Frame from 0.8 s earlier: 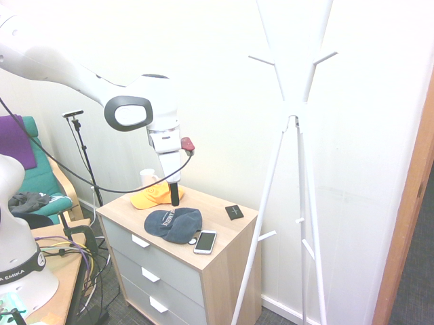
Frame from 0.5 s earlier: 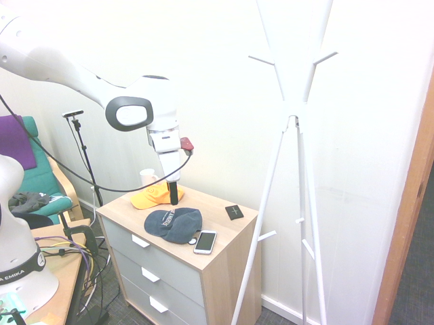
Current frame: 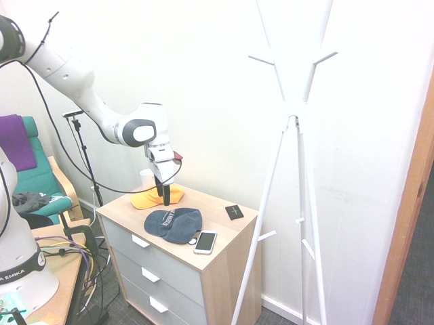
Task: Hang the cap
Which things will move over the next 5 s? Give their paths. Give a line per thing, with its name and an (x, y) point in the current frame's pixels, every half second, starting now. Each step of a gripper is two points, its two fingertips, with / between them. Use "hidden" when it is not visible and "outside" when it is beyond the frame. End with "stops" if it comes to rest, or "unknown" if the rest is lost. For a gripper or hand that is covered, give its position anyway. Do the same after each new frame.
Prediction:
dark blue baseball cap: (174, 225) (174, 225) (174, 225) (174, 224) (174, 223) (181, 212) (197, 162) (220, 115) (246, 85) (268, 77) (266, 79)
gripper: (166, 204)/(160, 195) (180, 219)/(173, 212) (186, 223)/(178, 216) (185, 221)/(179, 217) (183, 221)/(179, 218) (181, 212)/(180, 212) (190, 138)/(190, 139) (219, 57)/(219, 57) (239, 6)/(239, 7) (260, 34)/(260, 35) (260, 35)/(260, 38)

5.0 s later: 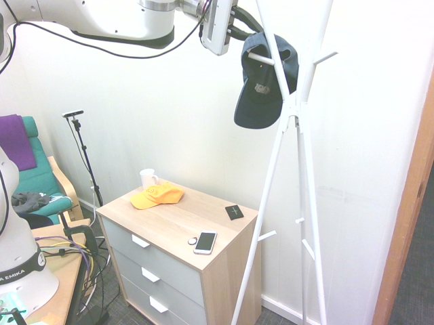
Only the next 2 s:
dark blue baseball cap: (266, 79) (262, 83) (257, 91) (253, 100) (250, 106)
gripper: (260, 35)/(260, 38) (259, 27)/(256, 41) (255, 17)/(248, 47) (225, 42)/(216, 62) (190, 75)/(178, 76)

